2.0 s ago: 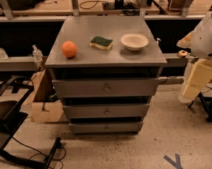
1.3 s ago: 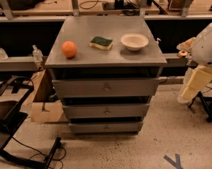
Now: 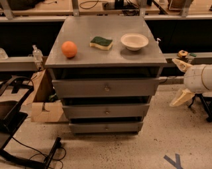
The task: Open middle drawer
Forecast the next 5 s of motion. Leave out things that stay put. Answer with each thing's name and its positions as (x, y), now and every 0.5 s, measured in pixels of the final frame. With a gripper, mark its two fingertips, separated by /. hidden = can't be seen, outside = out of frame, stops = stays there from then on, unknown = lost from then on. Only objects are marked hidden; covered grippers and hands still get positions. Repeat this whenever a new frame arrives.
robot gripper: (173, 60)/(171, 105) (169, 64)/(168, 109) (159, 74)/(161, 117) (152, 89)/(153, 129) (142, 101)/(143, 136) (140, 101)/(141, 136) (135, 102)/(139, 136) (129, 102)/(133, 134) (126, 102)/(130, 133) (125, 100)/(129, 129) (124, 100)/(129, 126)

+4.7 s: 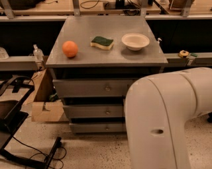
robot gripper: (125, 100)/(129, 127) (124, 100)/(128, 125) (123, 100)/(128, 123) (123, 101)/(127, 123) (124, 101)/(127, 122) (124, 102)/(127, 121) (124, 103)/(127, 118) (124, 104)/(126, 113) (124, 105)/(126, 111) (125, 105)/(126, 110) (125, 107)/(126, 111)

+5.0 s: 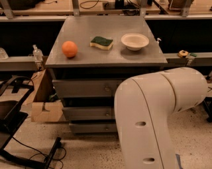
gray drawer with metal knob: (106, 110) (106, 112) (106, 113) (106, 113) (106, 114) (106, 115) stops
robot gripper: (125, 107)/(126, 111) (126, 110)/(127, 114) (127, 112)/(128, 116) (127, 113)/(128, 117) (128, 115)/(129, 119) (128, 116)/(129, 120) (128, 117)/(129, 121) (128, 118)/(129, 122) (128, 118)/(129, 122) (128, 117)/(128, 124) (128, 115)/(129, 129)

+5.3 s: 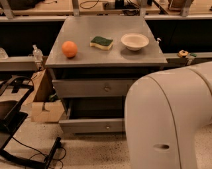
robot gripper: (128, 114)/(130, 131) (127, 111)/(130, 135) (126, 109)/(130, 140) (125, 107)/(128, 136) (128, 106)/(129, 131) (128, 108)/(129, 131) (128, 111)/(129, 130) (129, 119)/(130, 129) (130, 122)/(130, 127) stops

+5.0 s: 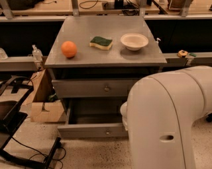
robot gripper: (130, 122)/(130, 127) (130, 117)/(128, 132) (131, 112)/(128, 134) (134, 107)/(130, 128) (137, 104)/(133, 118) (137, 105)/(134, 113) (136, 109)/(133, 114) (134, 112)/(131, 115) (133, 116)/(131, 119) (132, 120)/(129, 123) (132, 122)/(130, 125)

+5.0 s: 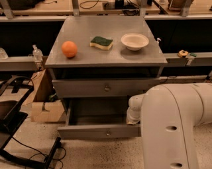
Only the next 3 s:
gray drawer with metal knob: (107, 119) (107, 122) (107, 123) (107, 124) (107, 125) stops
robot gripper: (132, 122)/(130, 125) (134, 128)/(132, 130) (135, 131)/(132, 134) (135, 132)/(132, 134) (134, 132)/(132, 135) (131, 128)/(132, 135) (128, 123)/(132, 136)

